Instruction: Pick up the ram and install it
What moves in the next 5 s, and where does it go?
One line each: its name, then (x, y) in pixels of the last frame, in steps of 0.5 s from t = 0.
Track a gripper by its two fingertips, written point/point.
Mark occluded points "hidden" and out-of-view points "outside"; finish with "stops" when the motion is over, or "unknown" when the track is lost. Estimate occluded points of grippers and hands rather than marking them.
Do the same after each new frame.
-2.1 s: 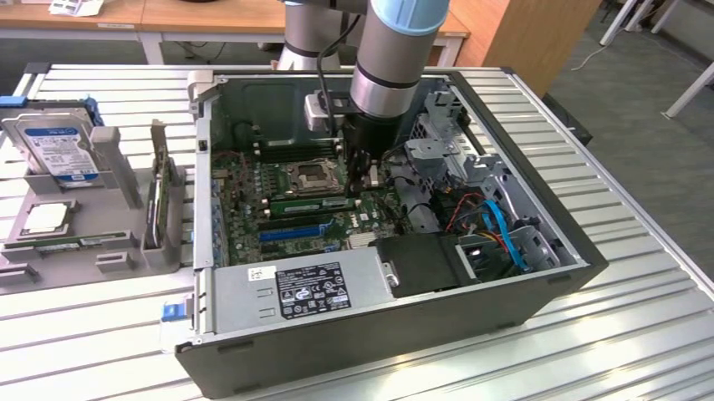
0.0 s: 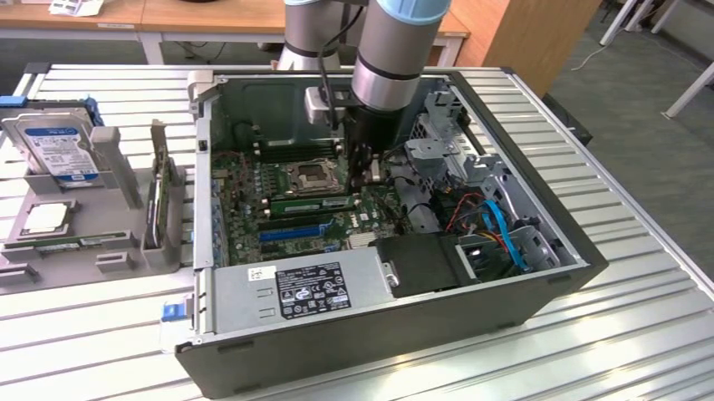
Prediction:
black robot gripper: (355, 193)/(354, 189) (356, 187)/(355, 184) (354, 185)/(353, 182) (350, 185)/(349, 182) (338, 186)/(337, 183) (325, 187)/(324, 184) (312, 189)/(312, 185) (303, 190)/(303, 187) stops

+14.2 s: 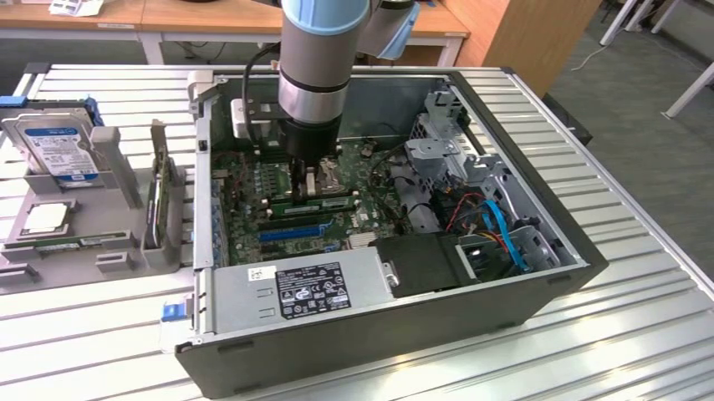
black robot gripper: (299, 204)/(299, 200) (299, 199)/(299, 196) (300, 195)/(300, 192) (300, 190)/(300, 187) (300, 185)/(300, 182) (301, 180)/(301, 177) (301, 175)/(301, 172) (301, 170)/(301, 167) (301, 166)/(301, 162) (301, 161)/(301, 158) (305, 160)/(305, 156)

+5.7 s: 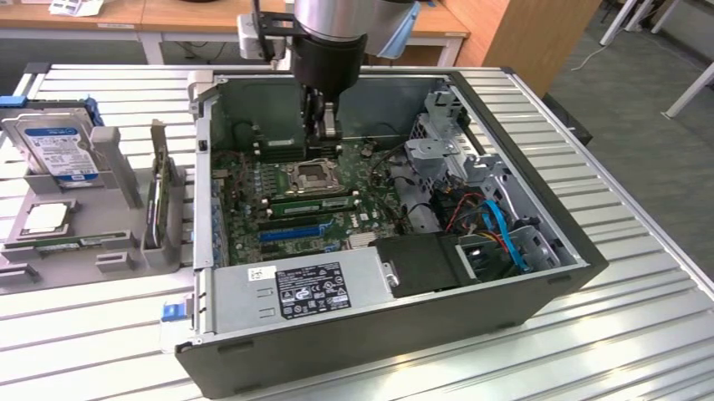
black robot gripper: (312, 158)/(312, 155) (322, 158)/(321, 154) (330, 157)/(329, 154) (332, 157)/(331, 154) stops

